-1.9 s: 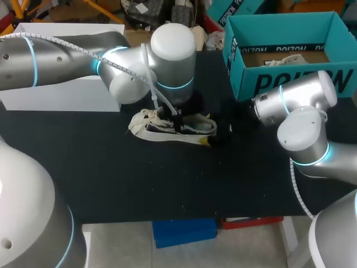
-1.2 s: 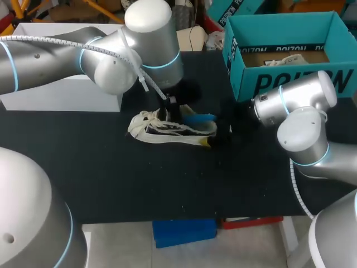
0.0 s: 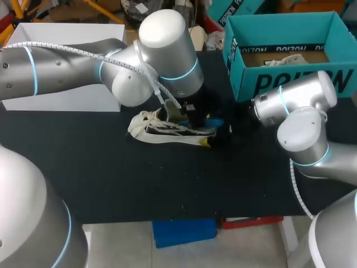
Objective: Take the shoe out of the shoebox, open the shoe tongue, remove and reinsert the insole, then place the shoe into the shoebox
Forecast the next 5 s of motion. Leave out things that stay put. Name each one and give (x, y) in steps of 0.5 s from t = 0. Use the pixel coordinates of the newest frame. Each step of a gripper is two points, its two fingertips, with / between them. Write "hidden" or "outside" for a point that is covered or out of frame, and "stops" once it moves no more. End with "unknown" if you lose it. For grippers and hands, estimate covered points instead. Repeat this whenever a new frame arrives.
blue and white insole: (187, 125) (191, 118) (194, 112) (189, 102) (185, 92) (182, 84) (191, 72) (196, 65) stops
robot's left gripper: (206, 119)/(206, 124) (203, 122)/(203, 123) (212, 105)/(212, 107) (215, 72)/(215, 73) (201, 69)/(202, 71) (184, 57)/(185, 57) (192, 43)/(192, 43) (197, 29)/(197, 29) stops
robot's right gripper: (201, 143)/(202, 126) (200, 143)/(202, 126) (200, 143)/(202, 126) (200, 143)/(202, 126) (200, 143)/(202, 126) (201, 143)/(202, 126) (201, 143)/(202, 126) (200, 143)/(202, 126) (202, 143)/(203, 126) (209, 137)/(209, 119) (206, 133)/(207, 113)

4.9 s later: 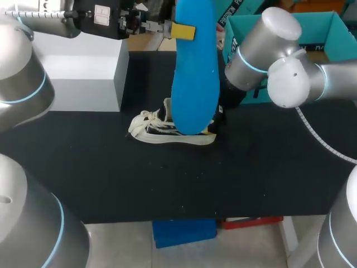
robot's right gripper: (207, 133)/(207, 113) (204, 136)/(205, 116) (202, 139)/(203, 119) (201, 137)/(202, 117) (205, 134)/(206, 114) (207, 136)/(208, 115) (208, 140)/(210, 120) (208, 143)/(209, 124) (214, 134)/(213, 115) (204, 120)/(203, 100) (191, 118)/(190, 101)

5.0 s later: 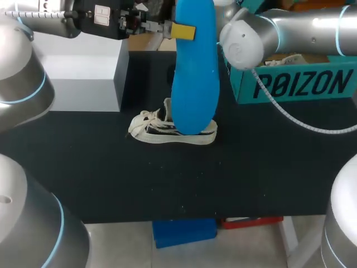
black and white sneaker: (173, 126) (173, 126) (170, 114) (168, 102) (168, 94) (170, 88) (177, 89) (182, 91) (189, 95) (194, 101) (196, 107)
robot's right gripper: (191, 118)/(190, 101) (188, 120)/(189, 113) (186, 117)/(186, 117) (174, 93)/(174, 93) (181, 87)/(181, 87) (181, 87)/(181, 87) (194, 86)/(194, 86) (198, 88)/(198, 88) (204, 95)/(204, 95) (209, 104)/(209, 104) (211, 117)/(211, 117)

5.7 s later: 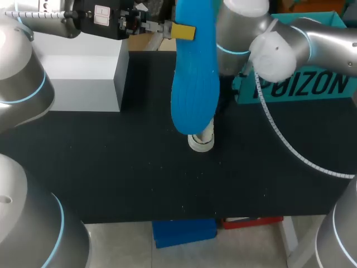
blue and white insole: (196, 63) (196, 63) (196, 63) (196, 63) (196, 63) (197, 65) (204, 84) (205, 88) (201, 99) (196, 113) (191, 125)
robot's left gripper: (196, 29)/(196, 30) (196, 29)/(196, 30) (196, 29)/(196, 30) (196, 29)/(196, 30) (196, 29)/(196, 30) (197, 32)/(197, 32) (209, 68)/(208, 70) (210, 71)/(210, 72) (211, 83)/(210, 86) (192, 117)/(192, 119) (194, 122)/(194, 125)
robot's right gripper: (199, 110)/(216, 112) (198, 98)/(222, 109) (206, 91)/(223, 106) (213, 86)/(224, 103) (213, 81)/(220, 100) stops

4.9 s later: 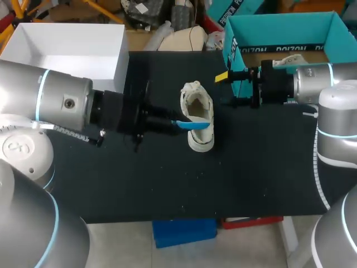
blue and white insole: (191, 123) (188, 131) (186, 141) (186, 148) (188, 145) (192, 133) (195, 122) (197, 113) (199, 104) stops
robot's left gripper: (194, 122)/(194, 125) (196, 127)/(195, 130) (183, 151)/(183, 153) (190, 162)/(190, 164) (192, 164)/(192, 166) (198, 162)/(198, 163) (200, 139)/(199, 140) (203, 119)/(203, 120) stops
robot's right gripper: (215, 81)/(219, 99) (215, 81)/(219, 99) (215, 81)/(219, 99) (215, 81)/(219, 99) (215, 81)/(219, 99) (215, 81)/(219, 99) (215, 81)/(219, 99) (215, 80)/(219, 99) (212, 83)/(215, 100) (208, 94)/(210, 109) (205, 97)/(207, 105)

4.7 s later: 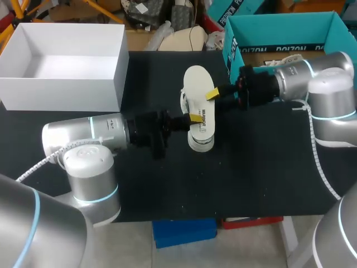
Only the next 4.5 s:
robot's left gripper: (203, 117)/(203, 118) (203, 117)/(203, 118) (203, 117)/(203, 118) (203, 118)/(203, 119) (194, 109)/(189, 117) (189, 90)/(173, 98) (193, 93)/(171, 90) (190, 99)/(164, 89) (211, 98)/(179, 100) (216, 103)/(183, 107)
robot's right gripper: (206, 98)/(207, 108) (204, 96)/(205, 104) (202, 94)/(203, 100) stops

